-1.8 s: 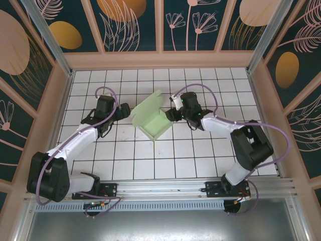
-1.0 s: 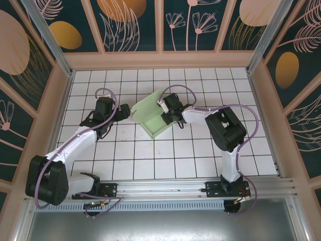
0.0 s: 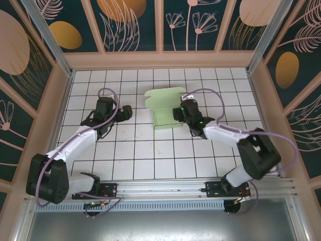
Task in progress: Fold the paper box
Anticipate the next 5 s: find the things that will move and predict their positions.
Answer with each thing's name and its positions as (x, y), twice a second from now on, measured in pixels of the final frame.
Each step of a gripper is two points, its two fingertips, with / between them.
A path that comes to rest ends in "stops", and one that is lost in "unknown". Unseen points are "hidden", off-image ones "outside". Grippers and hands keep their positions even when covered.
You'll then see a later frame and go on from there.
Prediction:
light green paper box: (166, 107) (166, 107) (166, 107) (166, 108) (166, 108) (166, 109) (166, 112) (166, 113) (166, 114) (166, 114) (168, 109)
robot's left gripper: (111, 112)/(128, 109) (128, 92)/(141, 96) (146, 89)/(152, 96) (148, 99)/(149, 101) (148, 101)/(148, 101) (149, 103)/(149, 103) (148, 107)/(148, 107) stops
robot's right gripper: (177, 110)/(189, 108) (186, 105)/(198, 104) (185, 106)/(196, 105) (185, 107)/(197, 105) (185, 107)/(196, 106) (186, 101)/(197, 98) (180, 98)/(188, 87) (183, 105)/(186, 97) (183, 104)/(184, 102) stops

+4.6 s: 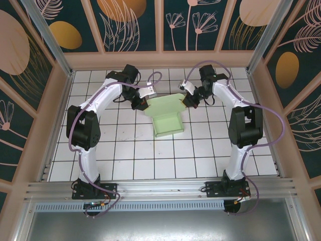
light green paper box: (166, 114) (168, 108) (171, 102) (172, 98) (172, 99) (172, 103) (173, 105) (174, 107) (175, 108) stops
robot's left gripper: (148, 108)/(148, 108) (149, 104)/(149, 104) (151, 89)/(151, 89) (158, 92)/(158, 92) (159, 91)/(159, 91) (161, 95)/(161, 95) (162, 99)/(162, 99) (161, 99)/(161, 99) (161, 103)/(161, 103) (161, 103)/(162, 104) (157, 104)/(164, 106)
robot's right gripper: (182, 103)/(182, 103) (182, 101)/(182, 101) (181, 95)/(181, 95) (185, 91)/(186, 91) (186, 93)/(186, 93) (187, 99)/(187, 99) (187, 103)/(188, 103) (187, 103)/(187, 103) (181, 108)/(189, 109) (187, 100)/(201, 100) (183, 95)/(197, 96)

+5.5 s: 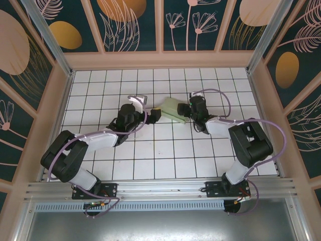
robot's left gripper: (145, 104)/(159, 109) (156, 95)/(167, 96) (161, 106)/(167, 107) (156, 111)/(166, 111) (158, 112)/(163, 112) (155, 113)/(164, 112) (155, 110)/(161, 109) (156, 112)/(158, 111) (154, 112)/(155, 112) (154, 113)/(156, 112) (152, 114)/(156, 113)
robot's right gripper: (182, 105)/(195, 106) (187, 105)/(199, 107) (184, 111)/(191, 114) (182, 104)/(190, 107) (183, 110)/(190, 112) (183, 109)/(189, 111) (185, 107)/(194, 111) (185, 108)/(193, 112) (184, 107)/(191, 111) (180, 106)/(184, 110) (180, 107)/(183, 110)

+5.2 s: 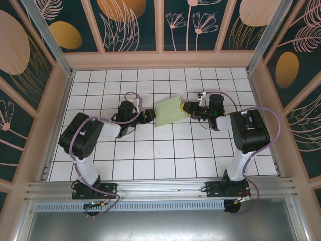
light green paper box: (171, 111) (174, 104) (177, 103) (176, 106) (176, 108) (175, 108) (174, 109) (173, 113) (168, 120) (164, 127) (160, 133)
robot's left gripper: (147, 115)/(155, 113) (150, 102)/(165, 111) (158, 111)/(169, 124) (158, 110)/(166, 118) (161, 111)/(166, 118) (161, 112)/(164, 116) (160, 111)/(164, 115) (159, 118)/(163, 124) (152, 125)/(155, 131) (145, 131)/(147, 137) (145, 135)/(147, 141)
robot's right gripper: (181, 107)/(183, 109) (184, 102)/(186, 104) (189, 99)/(190, 102) (189, 103)/(189, 106) (188, 105)/(189, 108) (189, 105)/(189, 109) (194, 100)/(196, 105) (203, 101)/(212, 103) (194, 104)/(204, 102) (179, 117)/(185, 109) (175, 124)/(178, 118)

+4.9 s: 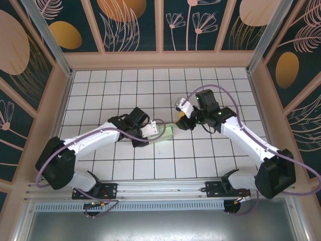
robot's left gripper: (145, 135)/(146, 141) (146, 135)/(148, 141) (146, 134)/(148, 141) (147, 133)/(149, 139) (148, 131)/(151, 138) (149, 131)/(151, 138) (149, 127)/(155, 139) (148, 111)/(159, 126) (137, 120)/(147, 125) (138, 127)/(144, 129) (142, 131)/(145, 132)
robot's right gripper: (176, 122)/(179, 117) (174, 126)/(176, 122) (176, 126)/(176, 126) (175, 122)/(175, 122) stops

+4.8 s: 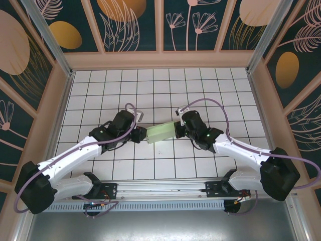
robot's left gripper: (141, 130)/(145, 131) (143, 132)/(144, 132) (145, 131)/(145, 131) (147, 130)/(147, 130) (148, 129)/(148, 129) (148, 131)/(148, 131) (149, 131)/(149, 131) (147, 131)/(153, 131) (143, 128)/(155, 125) (144, 130)/(151, 128) (147, 129)/(152, 127)
robot's right gripper: (176, 123)/(176, 123) (176, 123)/(176, 123) (176, 123)/(176, 123) (177, 123)/(177, 123) (177, 123)/(178, 123) (178, 125)/(178, 125) (173, 124)/(184, 119) (170, 121)/(181, 118) (170, 122)/(181, 119) (170, 122)/(181, 119) (176, 121)/(185, 120)

